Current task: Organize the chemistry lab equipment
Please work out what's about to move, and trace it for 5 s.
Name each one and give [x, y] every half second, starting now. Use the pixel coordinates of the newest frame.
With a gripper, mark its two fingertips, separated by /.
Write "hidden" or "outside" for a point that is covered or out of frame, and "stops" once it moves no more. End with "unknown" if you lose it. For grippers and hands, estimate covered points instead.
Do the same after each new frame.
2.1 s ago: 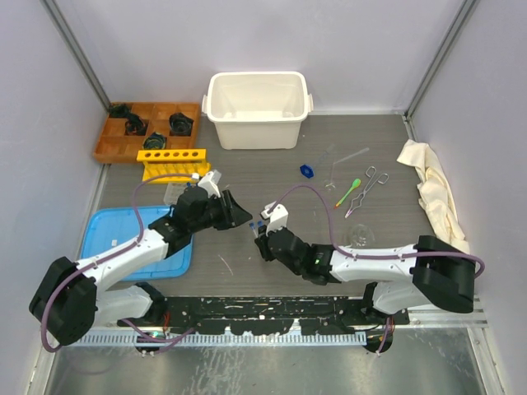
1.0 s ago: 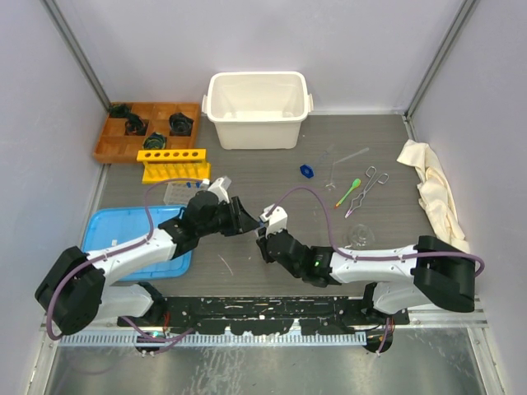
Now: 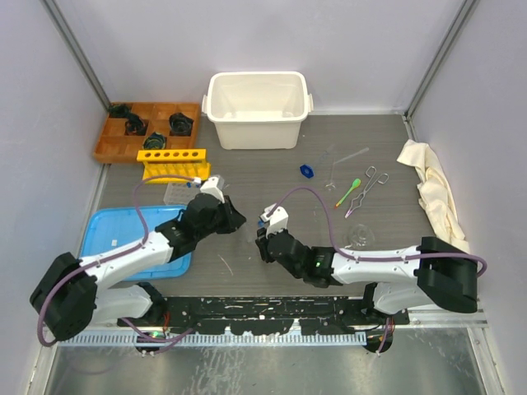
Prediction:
robot's left gripper: [240, 217]/[243, 217] [168, 187]/[171, 186] [164, 185]/[167, 184] [173, 179]/[176, 178] [176, 177]/[179, 176] [177, 177]/[180, 176] [177, 180]/[180, 179] [179, 181]/[182, 180] [175, 183]/[186, 179] [191, 188]/[200, 185] [211, 218]/[220, 216]
robot's right gripper: [257, 240]/[262, 237] [257, 242]/[263, 239] [258, 242]/[263, 239] [259, 242]/[264, 239] [260, 241]/[265, 238] [261, 239]/[266, 237] [263, 240]/[268, 237] [263, 240]/[269, 237] [262, 240]/[269, 237] [262, 233]/[273, 229] [262, 238]/[271, 234]

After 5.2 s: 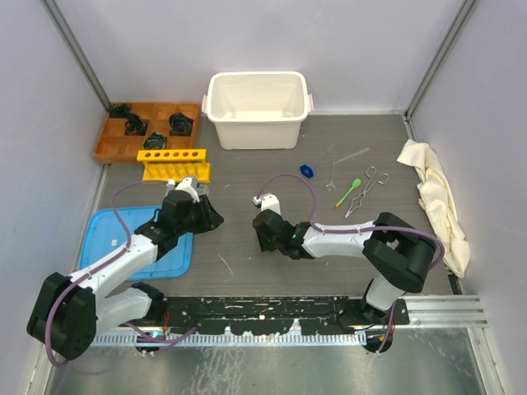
second blue-capped test tube: hidden hidden [241, 236] [246, 234] [249, 233] [249, 233] [219, 222] hidden hidden hidden hidden
robot's left gripper: [213, 220]/[222, 218] [218, 222]/[227, 220] [231, 222]/[239, 221] [237, 223]/[245, 221] [242, 224]/[249, 222] [245, 224]/[248, 223] [212, 206]/[215, 206] [154, 187]/[157, 185] [160, 186]/[163, 185] [166, 179]/[169, 178] [169, 179]/[171, 178]
robot's right gripper: [262, 239]/[271, 236] [261, 238]/[262, 237] [244, 246]/[246, 245] [249, 238]/[251, 237] [251, 238]/[252, 237] [252, 239]/[253, 238] [252, 240]/[257, 237] [253, 240]/[258, 238] [258, 241]/[262, 239] [259, 239]/[264, 237] [261, 239]/[266, 236]

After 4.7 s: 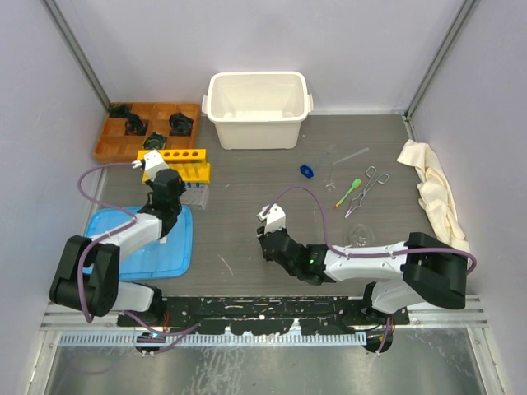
yellow test tube rack: [174, 165] [174, 165] [174, 165] [174, 165] [174, 165] [174, 165] [174, 165] [174, 165] [174, 165] [164, 167] [151, 168]
robot's left gripper: [167, 180]/[170, 179] [170, 180]/[172, 179] [171, 181]/[174, 180] [175, 181]/[177, 179] [176, 179]/[184, 177] [174, 176]/[184, 173] [187, 202]/[188, 201] [206, 203]/[209, 202] [227, 152]/[229, 151] [205, 157]/[207, 156] [184, 155]/[186, 154]
robot's right gripper: [261, 239]/[265, 237] [262, 238]/[267, 236] [263, 238]/[268, 236] [264, 237]/[268, 235] [264, 237]/[268, 235] [265, 232]/[269, 230] [228, 174]/[228, 174] [267, 189]/[267, 189] [281, 196]/[281, 196] [287, 201]/[287, 201] [287, 202]/[287, 202]

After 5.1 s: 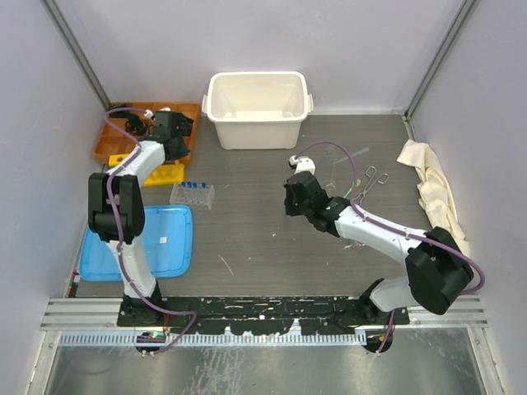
clear test tube rack: [192, 196] [192, 196] [192, 196] [191, 196] [178, 195] [163, 194] [156, 194] stops
robot's left gripper: [182, 155]/[184, 154] [235, 166]/[239, 166] [232, 186]/[234, 186] [221, 190]/[222, 190] [201, 198]/[202, 198] [183, 195]/[184, 195] [178, 193]/[180, 193] [206, 189]/[212, 187] [211, 202]/[217, 200] [221, 157]/[231, 155] [217, 127]/[229, 124]
robot's right gripper: [286, 202]/[287, 202] [282, 205]/[287, 205] [290, 205]/[290, 205] [292, 208]/[292, 208] [292, 209]/[292, 209] [292, 211]/[292, 211] [290, 212]/[291, 212] [290, 201]/[300, 200] [294, 92]/[319, 92] [298, 92]/[317, 91] [293, 98]/[310, 97]

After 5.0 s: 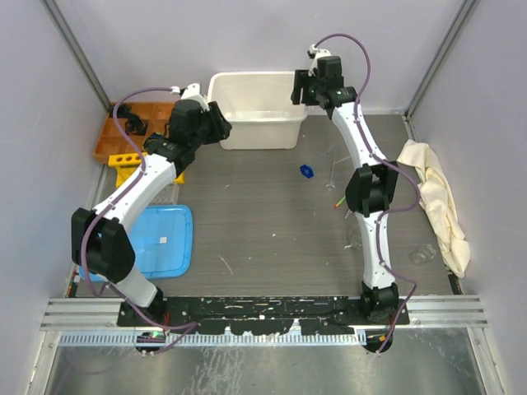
white plastic bin: [258, 109] [258, 109] [258, 109] [258, 109] [257, 115] [256, 126] [244, 128] [245, 165] [256, 189] [259, 196] [260, 198]
robot's left gripper: [218, 128]/[230, 125] [199, 111]/[213, 107] [204, 97]/[217, 93] [207, 100]/[218, 97] [208, 108]/[213, 107] [207, 118]/[211, 116] [190, 115]/[195, 114] [192, 153]/[197, 152] [204, 176]/[210, 176] [204, 183]/[215, 183] [201, 173]/[215, 173]
robot's right gripper: [293, 98]/[309, 97] [299, 104]/[314, 104] [299, 108]/[311, 108] [298, 109]/[308, 109] [301, 109]/[305, 109] [300, 119]/[304, 119] [295, 125]/[300, 125] [301, 169]/[307, 169] [312, 194]/[318, 194] [314, 200]/[319, 200] [312, 201]/[324, 200]

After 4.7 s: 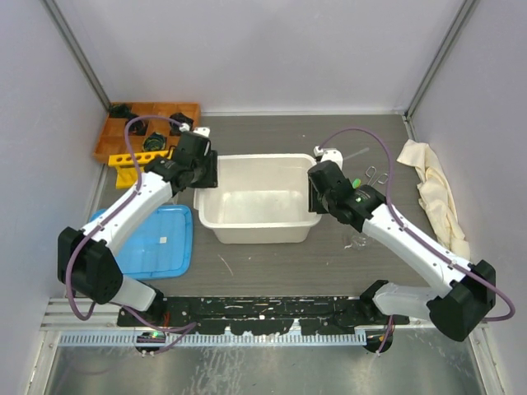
robot's left gripper: [204, 181]/[217, 181] [196, 167]/[211, 166] [197, 169]/[211, 169] [232, 127]/[246, 123] [226, 130]/[240, 126] [215, 140]/[230, 136] [219, 141]/[233, 138] [217, 161]/[231, 159] [213, 155]/[227, 153] stops
robot's right gripper: [312, 202]/[321, 201] [316, 200]/[328, 199] [330, 176]/[346, 177] [327, 124]/[341, 126] [362, 151]/[376, 156] [371, 145]/[382, 151] [367, 202]/[377, 208] [365, 210]/[380, 219] [358, 227]/[372, 234] stops

